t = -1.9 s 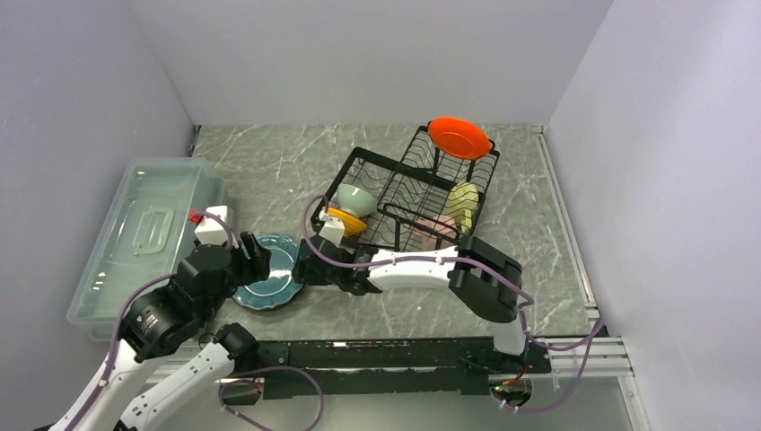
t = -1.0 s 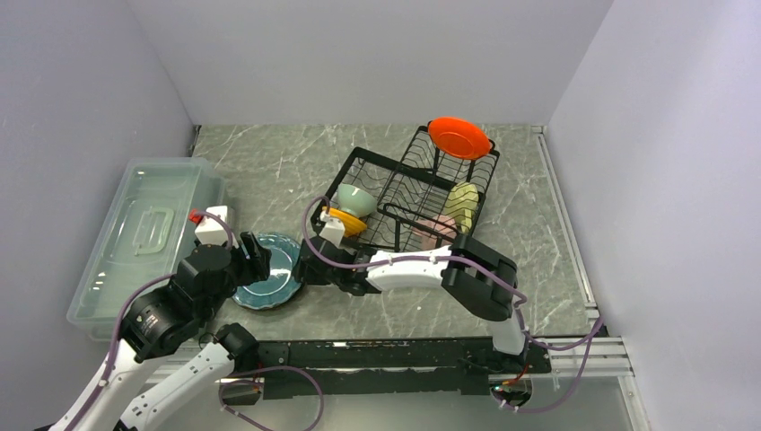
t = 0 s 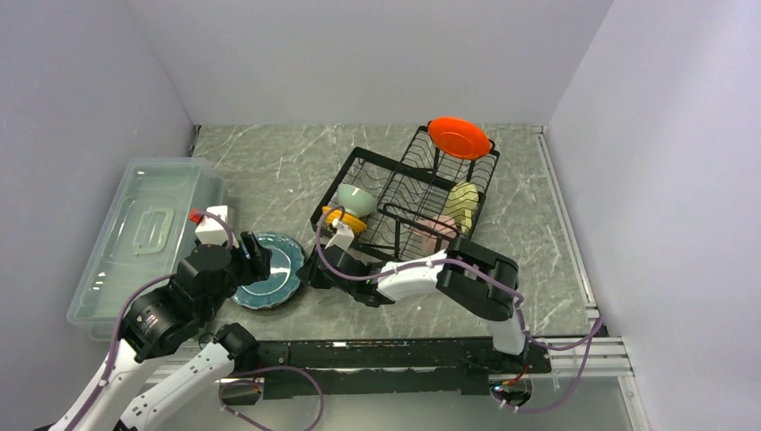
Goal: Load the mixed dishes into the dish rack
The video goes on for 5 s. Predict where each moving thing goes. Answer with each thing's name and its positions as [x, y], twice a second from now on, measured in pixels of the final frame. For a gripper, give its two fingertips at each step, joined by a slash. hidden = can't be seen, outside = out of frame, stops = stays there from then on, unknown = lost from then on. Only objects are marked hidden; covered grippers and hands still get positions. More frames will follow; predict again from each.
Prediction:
robot's left gripper: [244, 252]/[270, 250] [245, 252]/[270, 250] [251, 253]/[281, 251] [253, 256]/[280, 252] [252, 268]/[275, 260] [252, 286]/[269, 276] [261, 280]/[274, 272] [270, 277]/[281, 270] [277, 277]/[287, 270] stops
robot's right gripper: [298, 272]/[303, 273] [294, 267]/[299, 268] [296, 263]/[303, 264] [313, 277]/[328, 276] [311, 271]/[326, 270] [300, 270]/[312, 269] [297, 270]/[309, 269] [296, 266]/[307, 266] [297, 260]/[307, 260] [295, 255]/[304, 256] [293, 254]/[300, 253]

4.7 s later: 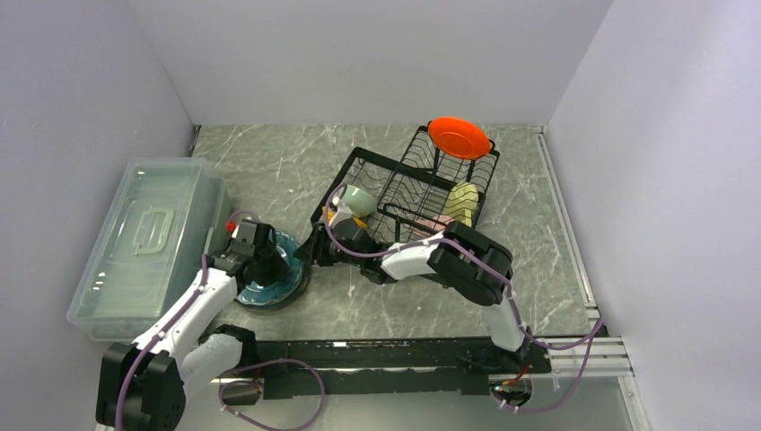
robot's left gripper: [280, 276]/[288, 271] [280, 274]/[288, 269] [280, 273]/[287, 268] [283, 281]/[289, 276] [287, 284]/[292, 281] [280, 282]/[288, 276] [262, 277]/[272, 269] [257, 278]/[268, 271] [259, 280]/[269, 272] [265, 276]/[273, 270] [273, 272]/[280, 267]
robot's right gripper: [295, 254]/[303, 254] [293, 253]/[299, 253] [293, 253]/[298, 253] [297, 255]/[303, 255] [292, 276]/[300, 277] [314, 283]/[326, 284] [306, 270]/[320, 270] [299, 265]/[313, 265] stops

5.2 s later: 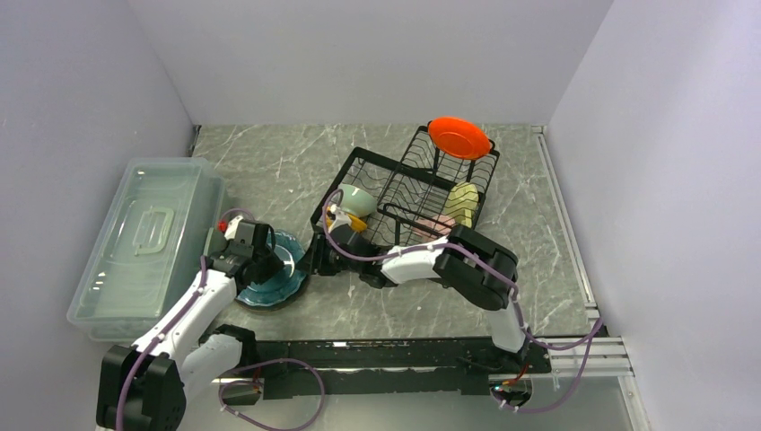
teal scalloped plate: [269, 268] [269, 268] [270, 269] [272, 270] [279, 269] [283, 265] [286, 260] [286, 258] stops
robot's left gripper: [274, 272]/[280, 267] [276, 272]/[283, 267] [283, 272]/[289, 268] [278, 278]/[295, 266] [269, 281]/[287, 269] [272, 278]/[283, 271] [275, 273]/[282, 268] [276, 272]/[283, 267] [278, 272]/[285, 267] [267, 260]/[288, 246] [243, 240]/[270, 228]
robot's right gripper: [297, 266]/[306, 266] [299, 266]/[305, 267] [303, 267]/[304, 267] [308, 267]/[308, 267] [317, 266]/[317, 266] [318, 266]/[318, 266] [316, 267]/[322, 267] [309, 262]/[317, 263] [313, 257]/[314, 258] [311, 255]/[312, 255] [318, 248]/[318, 248]

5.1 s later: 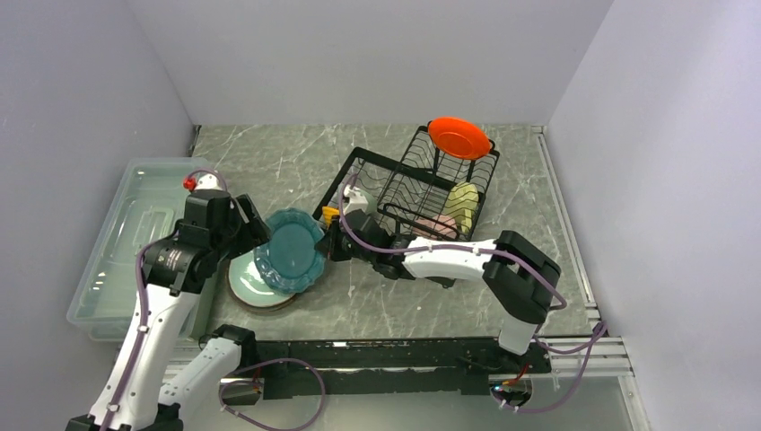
teal scalloped plate: [290, 251] [286, 233] [321, 188] [365, 138] [401, 140] [427, 156] [441, 166] [443, 170] [440, 179] [437, 189] [435, 195]
robot's left gripper: [240, 242]/[267, 230] [231, 249]/[260, 237] [224, 245]/[252, 235] [239, 250]/[266, 243] [253, 247]/[278, 242] [258, 246]/[283, 243] stops
robot's right gripper: [317, 246]/[317, 246] [315, 227]/[316, 227] [334, 191]/[334, 191] [400, 145]/[400, 145] [463, 131]/[464, 131] [479, 139]/[480, 138] [457, 140]/[458, 140] [457, 140]/[457, 139] [448, 153]/[449, 152] [445, 161]/[445, 161] [445, 169]/[445, 169]

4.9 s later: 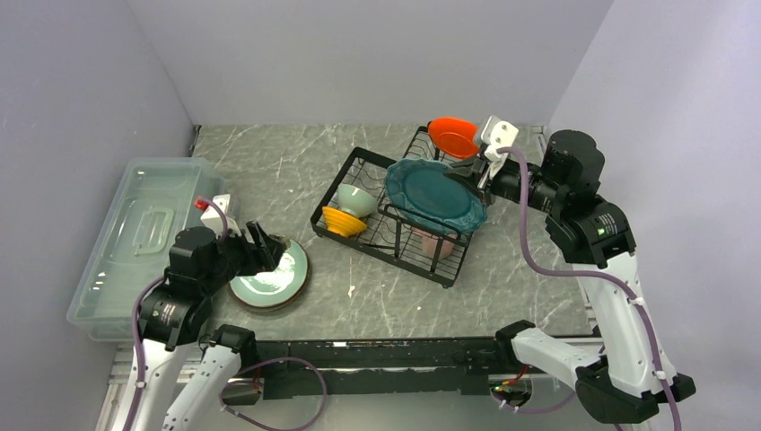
robot's left gripper: [261, 246]/[284, 244] [261, 246]/[284, 244] [261, 246]/[284, 244] [261, 246]/[284, 244] [261, 246]/[284, 244] [261, 246]/[284, 244] [261, 246]/[284, 244] [260, 246]/[284, 244] [260, 246]/[285, 244] [257, 246]/[285, 243] [242, 249]/[273, 242]
robot's right gripper: [445, 169]/[445, 168] [445, 170]/[446, 169] [445, 163]/[445, 163] [446, 160]/[446, 159] [440, 174]/[440, 174] [439, 178]/[439, 178] [437, 179]/[437, 179] [438, 176]/[445, 164] [440, 155]/[455, 130] [336, 208]/[343, 184] [292, 264]/[308, 243]

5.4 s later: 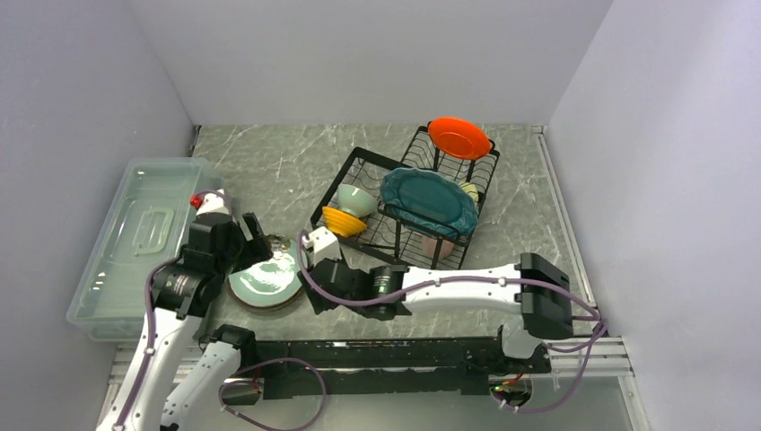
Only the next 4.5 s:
robot's left gripper: [236, 254]/[268, 243] [244, 257]/[272, 248] [243, 261]/[261, 254] [251, 269]/[264, 264] [254, 274]/[264, 269] [259, 274]/[267, 270] [266, 273]/[274, 270] [272, 274]/[280, 271] [274, 274]/[282, 271] [274, 272]/[288, 268]
robot's right gripper: [309, 292]/[328, 280] [301, 285]/[320, 281] [295, 271]/[312, 270] [294, 268]/[310, 267] [292, 267]/[308, 266] [302, 269]/[317, 269] [302, 266]/[314, 266] [304, 264]/[311, 265] stops

